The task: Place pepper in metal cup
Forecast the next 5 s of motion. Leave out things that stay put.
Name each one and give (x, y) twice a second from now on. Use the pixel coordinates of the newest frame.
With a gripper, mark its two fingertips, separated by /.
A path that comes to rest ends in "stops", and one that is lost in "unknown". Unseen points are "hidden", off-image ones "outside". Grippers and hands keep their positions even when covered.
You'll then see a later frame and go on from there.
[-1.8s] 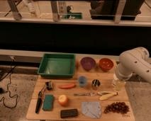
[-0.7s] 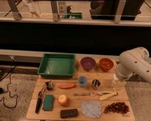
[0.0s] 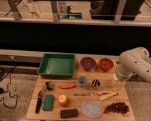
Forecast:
robot's right gripper: (118, 88)/(114, 71) (118, 88)/(114, 71) (118, 88)/(114, 71) (118, 88)/(114, 71) (117, 89)/(112, 72) (113, 92)/(109, 75) (106, 97)/(102, 80) (106, 97)/(102, 81) (100, 100)/(95, 84) (88, 99)/(83, 83) (84, 102)/(79, 85)

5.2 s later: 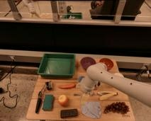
robot's right gripper: (82, 103)/(77, 86) (79, 104)/(74, 87) (80, 105)/(75, 89) (74, 103)/(69, 88) (71, 99)/(66, 84) (71, 96)/(66, 83) (69, 95)/(65, 81) (70, 94)/(65, 81) (70, 93)/(66, 80) (72, 93)/(68, 80) (71, 93)/(67, 80)

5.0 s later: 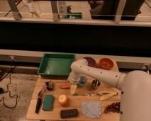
orange-red pepper: (67, 86) (68, 87) (68, 88) (68, 90) (67, 92) (66, 89) (68, 85) (71, 81) (75, 80) (78, 78) (79, 78)
robot's right gripper: (71, 93)/(67, 80) (69, 90)/(67, 82) (69, 90)/(67, 84) (69, 89)/(69, 88) (68, 90)/(68, 89) (66, 88)/(66, 87) (67, 85)/(66, 84) (73, 80)/(73, 79) (79, 79)/(79, 78) (82, 78)/(81, 77) (81, 78)/(81, 77)

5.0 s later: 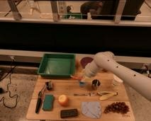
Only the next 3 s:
orange-red pepper: (79, 78) (82, 74) (88, 72) (89, 74) (90, 74) (90, 75) (91, 75)
robot's right gripper: (81, 78)/(81, 77) (84, 74)/(84, 73) (90, 72)/(90, 71) (92, 75)/(92, 74) (90, 76)/(90, 75) (92, 76)/(92, 75) (94, 77)/(94, 76)

